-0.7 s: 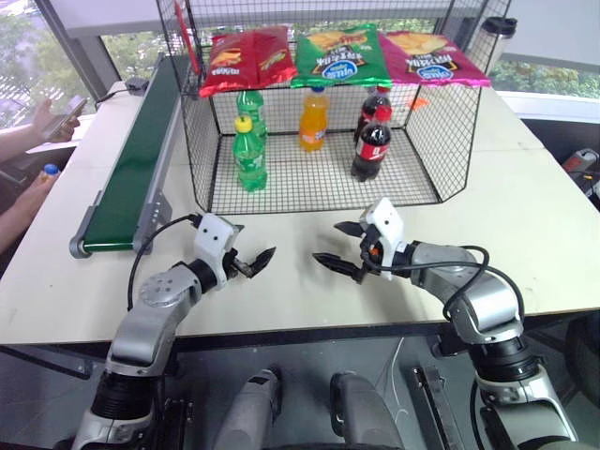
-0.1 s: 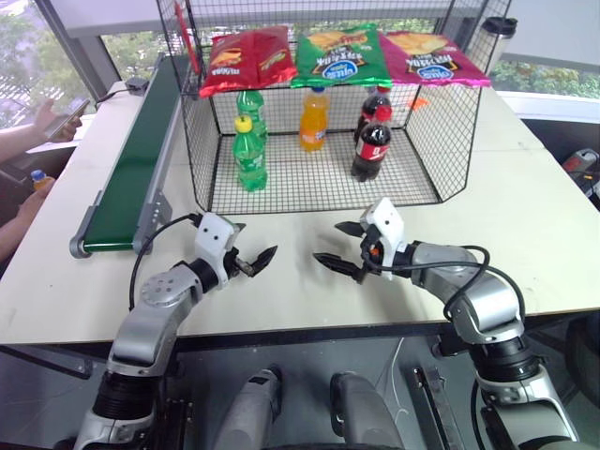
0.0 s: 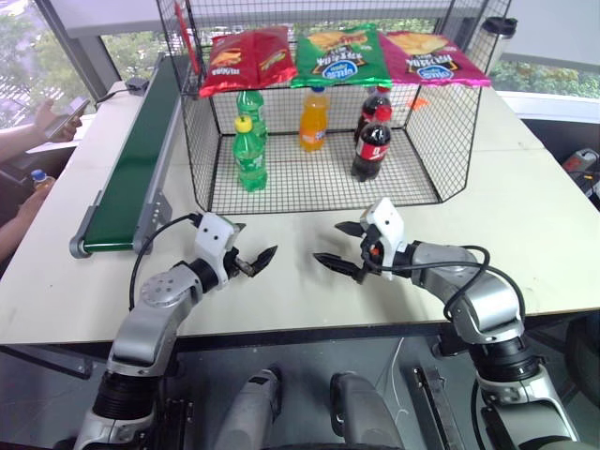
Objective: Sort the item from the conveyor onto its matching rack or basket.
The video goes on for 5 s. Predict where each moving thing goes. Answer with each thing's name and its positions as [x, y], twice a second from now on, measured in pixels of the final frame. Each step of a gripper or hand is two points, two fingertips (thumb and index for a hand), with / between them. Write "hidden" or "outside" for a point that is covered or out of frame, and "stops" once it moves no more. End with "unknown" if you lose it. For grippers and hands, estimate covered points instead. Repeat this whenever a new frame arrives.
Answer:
orange soda bottle with blue cap: [50, 196] [40, 165] [60, 116] [147, 51] [150, 70] [137, 97] [123, 125] [106, 157] [139, 173] [183, 182] [240, 195]
left gripper: [247, 225]/[277, 246] [247, 225]/[277, 246] [247, 225]/[277, 246] [247, 225]/[278, 246] [247, 225]/[278, 246] [221, 217]/[256, 234] [170, 211]/[211, 222] [82, 207]/[130, 210] [133, 201]/[172, 206] [182, 197]/[221, 207] [240, 203]/[275, 220]
right gripper: [312, 254]/[334, 226] [313, 255]/[334, 226] [313, 256]/[335, 226] [314, 256]/[334, 226] [313, 257]/[334, 228] [308, 257]/[328, 224] [302, 255]/[320, 220] [292, 250]/[308, 213] [288, 243]/[306, 205] [285, 234]/[303, 195] [283, 226]/[302, 188]
hand on the left: [50, 186]/[55, 189] [41, 153]/[57, 162] [60, 101]/[82, 113] [127, 30]/[141, 40] [28, 49]/[58, 56] outside outside outside outside outside outside

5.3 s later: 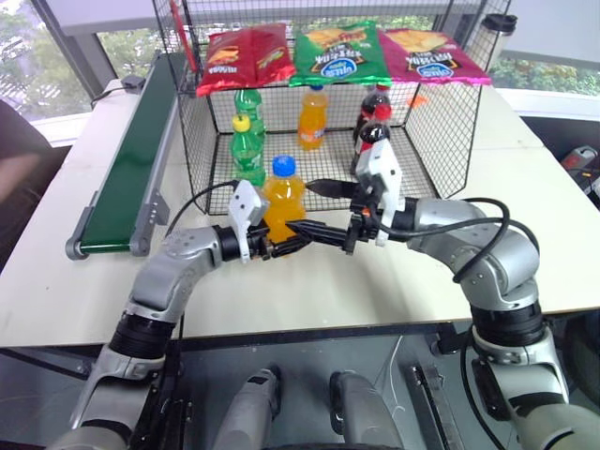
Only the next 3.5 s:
orange soda bottle with blue cap: [284, 207] [294, 212] [295, 214] [300, 212] [315, 180] [324, 157] [321, 149] [322, 157]
left gripper: [282, 216]/[312, 238] [292, 220]/[324, 245] [292, 222]/[324, 247] [293, 217]/[329, 243] [251, 229]/[276, 257] [230, 205]/[265, 224] [232, 207]/[268, 224] [232, 203]/[270, 219]
right gripper: [285, 223]/[305, 186] [282, 222]/[302, 186] [278, 214]/[300, 184] [280, 210]/[302, 182] [296, 171]/[324, 149] [309, 144]/[337, 132] [307, 136]/[335, 127] [303, 132]/[339, 120]

